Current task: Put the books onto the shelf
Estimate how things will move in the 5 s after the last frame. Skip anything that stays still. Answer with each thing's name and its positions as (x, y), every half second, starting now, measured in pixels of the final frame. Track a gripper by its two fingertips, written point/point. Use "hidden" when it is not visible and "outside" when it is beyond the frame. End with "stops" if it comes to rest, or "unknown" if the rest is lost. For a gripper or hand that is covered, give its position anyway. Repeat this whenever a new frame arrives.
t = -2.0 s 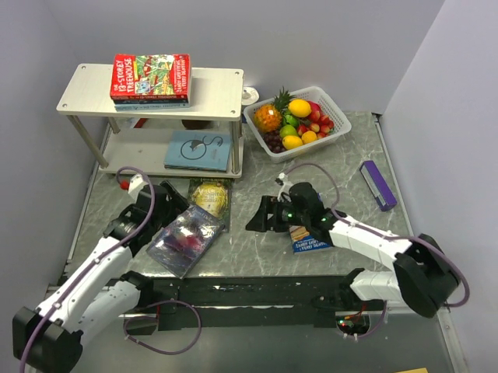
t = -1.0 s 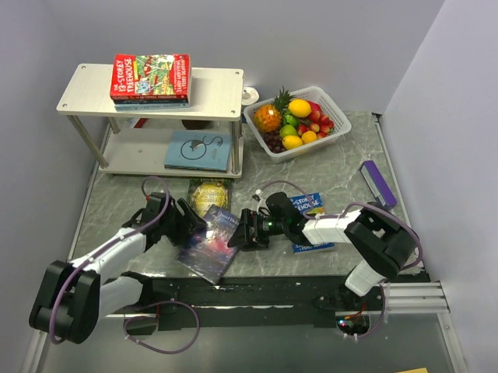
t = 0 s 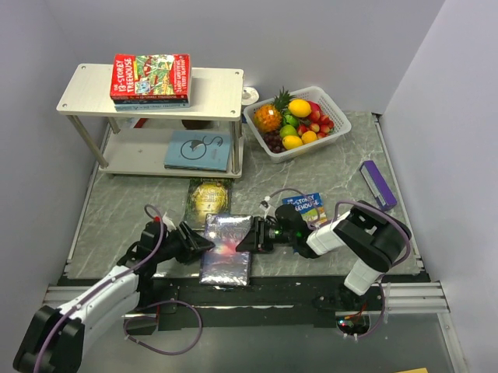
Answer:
purple galaxy-cover book: (226, 249) (230, 253) (232, 250) (229, 234) (204, 210) (185, 191) (172, 166) (177, 149) (183, 145) stops
robot's left gripper: (206, 251)/(213, 243) (208, 246)/(217, 236) (219, 230)/(220, 229) (213, 220)/(213, 219) (183, 205)/(184, 203) (162, 190)/(162, 187) (146, 167)/(146, 164) (157, 147)/(157, 144) (167, 145)/(167, 142) (166, 144)/(166, 137) (164, 143)/(167, 134)
robot's right gripper: (236, 249)/(240, 250) (240, 249)/(241, 249) (242, 243)/(242, 245) (243, 224)/(243, 226) (255, 193)/(272, 194) (252, 200)/(266, 201) (246, 203)/(258, 204) (247, 200)/(258, 202) stops

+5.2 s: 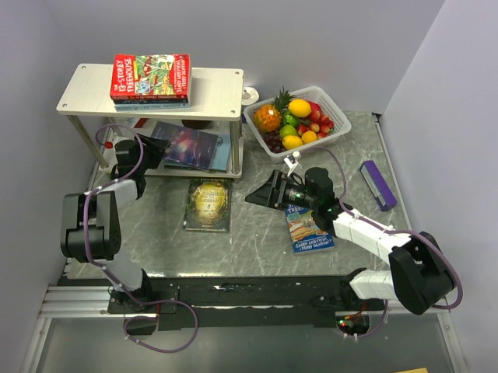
robot's left gripper: (163, 151)/(168, 141) (164, 156)/(169, 145) (165, 163)/(172, 148) (165, 174)/(176, 156) (156, 172)/(167, 154) (155, 172)/(166, 154) (142, 172)/(155, 153) (136, 156)/(137, 153) (144, 157)/(144, 157) (152, 153)/(152, 153) (155, 151)/(155, 151)
robot's right gripper: (246, 197)/(257, 201) (246, 197)/(256, 200) (247, 199)/(257, 202) (248, 200)/(258, 204) (249, 201)/(258, 204) (249, 201)/(258, 204) (249, 202)/(259, 205) (259, 177)/(263, 180) (261, 156)/(261, 156) (252, 156)/(252, 156) (245, 153)/(245, 153)

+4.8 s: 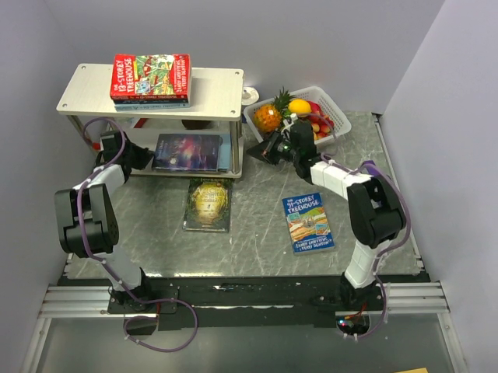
purple galaxy-cover book: (188, 152) (194, 152) (197, 152) (197, 152) (197, 152) (197, 152) (196, 152) (196, 152) (196, 152) stops
robot's left gripper: (154, 153)/(154, 153) (161, 150)/(161, 150) (165, 150)/(165, 150) (151, 141)/(152, 138) (159, 155)/(160, 153) (162, 154)/(162, 153) (163, 150)/(164, 149) (165, 151)/(165, 150) (165, 147)/(165, 146) (166, 142)/(167, 141) (169, 140)/(169, 139)
robot's right gripper: (248, 152)/(248, 152) (243, 151)/(243, 151) (243, 153)/(243, 153) (243, 139)/(243, 139) (240, 148)/(240, 148) (233, 144)/(233, 144) (229, 144)/(229, 144) (228, 143)/(228, 143) (228, 142)/(228, 142) stops

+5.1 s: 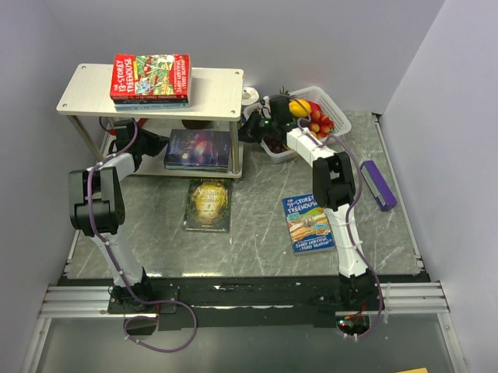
green and gold book: (208, 204) (208, 204) (208, 204) (208, 204) (209, 205) (214, 208) (218, 211) (222, 219) (225, 227) (226, 237) (229, 246)
robot's left gripper: (169, 140)/(169, 139) (168, 140)/(169, 138) (150, 147)/(152, 141) (168, 208)/(178, 190) (174, 222)/(182, 204) (193, 217)/(202, 206) (201, 235)/(210, 229) (194, 240)/(205, 230) (206, 237)/(211, 234) (207, 222)/(209, 220) (212, 228)/(212, 228)
robot's right gripper: (231, 139)/(231, 139) (231, 139)/(231, 139) (257, 150)/(258, 151) (250, 191)/(260, 194) (231, 217)/(243, 221) (227, 211)/(237, 213) (236, 226)/(244, 227) (243, 238)/(257, 238) (239, 228)/(252, 229) (238, 240)/(247, 242) (238, 248)/(252, 253)

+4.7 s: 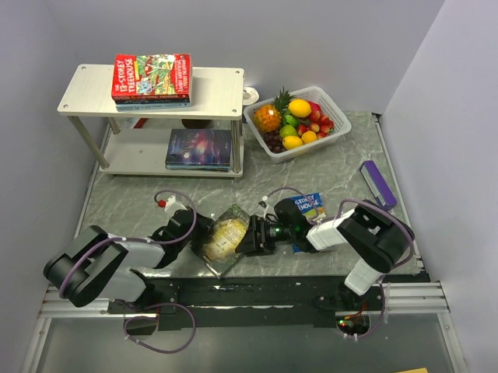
green and gold book: (226, 240) (231, 249) (236, 256) (237, 260) (235, 260) (226, 256) (224, 245) (226, 240) (224, 235) (210, 225) (187, 198)
robot's left gripper: (212, 223)/(212, 222) (210, 234)/(210, 234) (210, 256)/(210, 256) (212, 248)/(214, 247) (213, 253)/(215, 252) (211, 250)/(213, 249) (184, 228)/(196, 218) (191, 227)/(208, 222) (212, 228)/(216, 230) (202, 221)/(203, 221) (178, 208)/(179, 207)
robot's right gripper: (235, 250)/(245, 253) (240, 247)/(254, 252) (247, 255)/(263, 257) (257, 285)/(275, 283) (243, 282)/(255, 283) (248, 283)/(248, 283) (252, 253)/(253, 252) (257, 252)/(257, 252) (260, 248)/(260, 248) (250, 218)/(255, 216) (260, 191)/(271, 192)

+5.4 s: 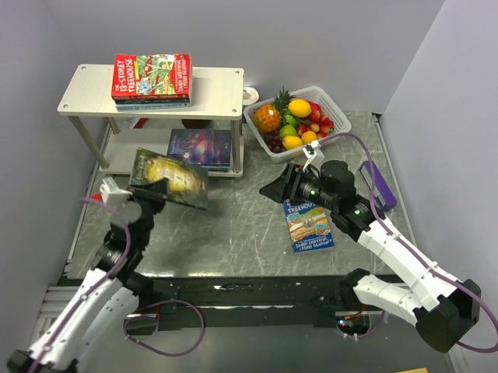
green and gold book: (170, 178) (176, 163) (177, 149) (174, 141) (176, 142) (179, 144) (182, 142) (184, 142) (184, 144) stops
robot's left gripper: (163, 180)/(165, 178) (172, 163)/(172, 161) (169, 151)/(169, 149) (169, 139)/(169, 137) (171, 145)/(170, 138) (173, 149)/(174, 140) (180, 153)/(181, 143) (182, 161)/(185, 152) (180, 167)/(184, 157) (177, 170)/(181, 161) (182, 172)/(186, 162)

